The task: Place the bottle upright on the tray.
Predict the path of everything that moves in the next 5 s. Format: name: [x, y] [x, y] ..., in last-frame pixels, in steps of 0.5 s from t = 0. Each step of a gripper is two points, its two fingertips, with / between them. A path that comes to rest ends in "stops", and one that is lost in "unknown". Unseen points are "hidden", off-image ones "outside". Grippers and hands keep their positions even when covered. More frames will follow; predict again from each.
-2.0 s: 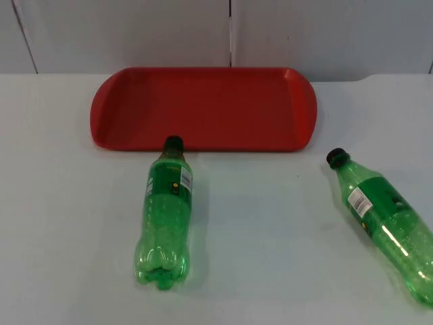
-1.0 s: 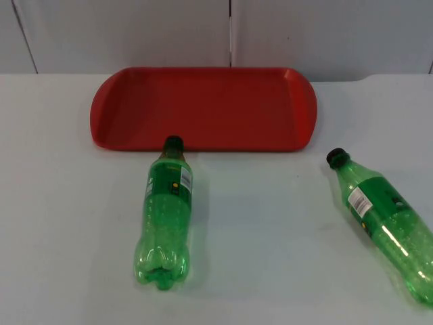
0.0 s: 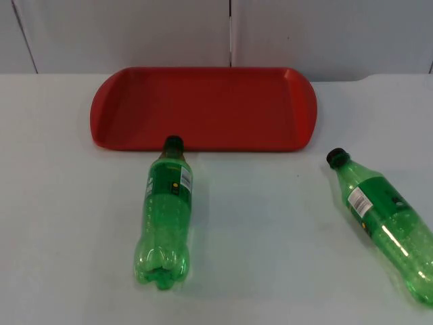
green plastic bottle: [166, 218] [166, 218] [166, 218] [166, 218] [166, 218] [166, 218] [166, 218] [166, 218] [166, 218] [168, 198] [180, 99]
robot's left gripper: outside outside outside/[8, 48] [4, 66]/[77, 58] [96, 111]/[164, 110] [137, 149]/[203, 149] [145, 179]/[207, 180] [150, 198]/[209, 199] [154, 204]/[203, 206] [163, 207]/[193, 208] [187, 143]/[218, 142]

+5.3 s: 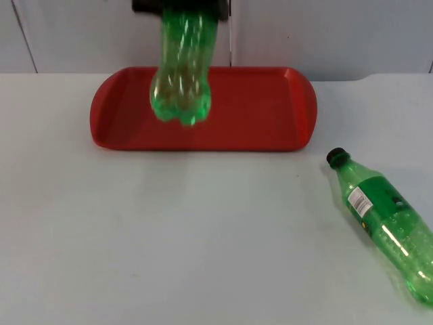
green plastic bottle: [187, 39] [180, 13] [135, 12] [119, 19] [147, 31] [158, 40] [158, 54] [158, 58] stops
robot's left gripper: [190, 27]/[224, 24] outside outside outside outside [156, 7]/[180, 14] [157, 26]/[180, 32] [160, 30]/[182, 37] [157, 30]/[187, 38] [160, 32]/[190, 39] [151, 48]/[192, 59]

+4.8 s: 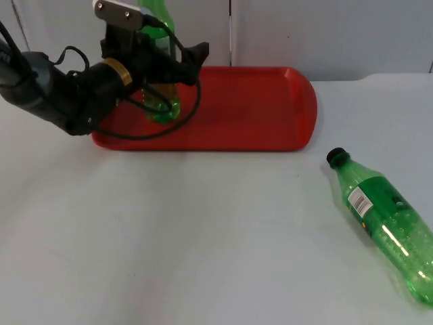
robot's left gripper: [158, 37]/[200, 50] [144, 52]/[185, 61] [132, 74]/[172, 83] [116, 82]/[160, 95] [82, 24]/[137, 49] outside outside outside outside outside outside

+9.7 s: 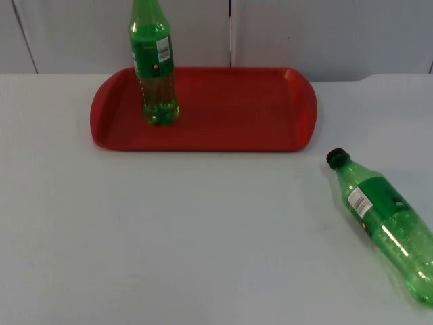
green plastic bottle: [390, 225] [390, 225] [390, 225] [390, 225] [390, 225] [390, 225] [390, 225] [395, 225] [392, 150] [371, 20] [341, 28]
robot's right gripper: outside outside outside outside [364, 178]/[422, 164] [346, 207]/[402, 195] [337, 218]/[390, 206] [355, 218]/[385, 211] [348, 128]/[379, 121] outside outside

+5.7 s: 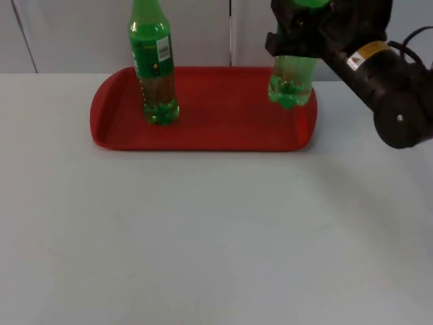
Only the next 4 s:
green plastic bottle: [300, 39] [283, 47] [266, 54] [256, 58] stops
robot's right gripper: [280, 0]/outside outside [238, 30]/[263, 24] [234, 37]/[258, 29] [235, 35]/[267, 27] [223, 39]/[267, 25] [236, 58]/[280, 49] [292, 83]/[343, 71] [338, 54]/[399, 41]

